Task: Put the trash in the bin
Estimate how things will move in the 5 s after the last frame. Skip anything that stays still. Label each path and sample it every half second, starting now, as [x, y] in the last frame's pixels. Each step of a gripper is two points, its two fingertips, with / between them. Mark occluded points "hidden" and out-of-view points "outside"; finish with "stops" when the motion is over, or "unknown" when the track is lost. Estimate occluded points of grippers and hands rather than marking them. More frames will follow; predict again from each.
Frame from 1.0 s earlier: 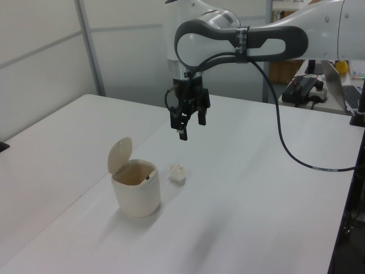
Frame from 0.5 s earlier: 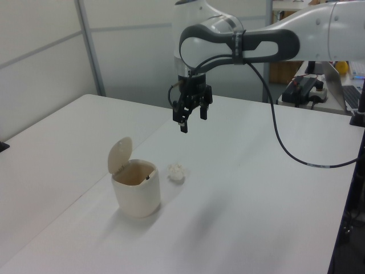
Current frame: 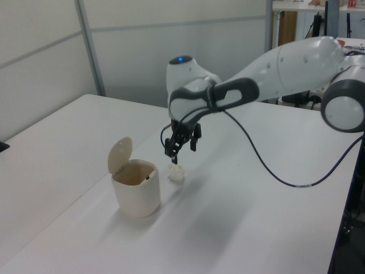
crumpled white paper ball: [177, 173] [177, 173] [179, 172] [176, 152] [160, 141] [143, 162] hidden hidden hidden hidden hidden
gripper: [193, 151]/[176, 163] [190, 162]/[173, 174] [186, 169]/[174, 177] [180, 152]/[173, 155] [164, 140]/[157, 143] [148, 159]/[139, 163] [152, 155]/[132, 165] [170, 144]/[151, 157] [215, 104]/[201, 121] [218, 101]/[204, 116] [216, 102]/[202, 118]

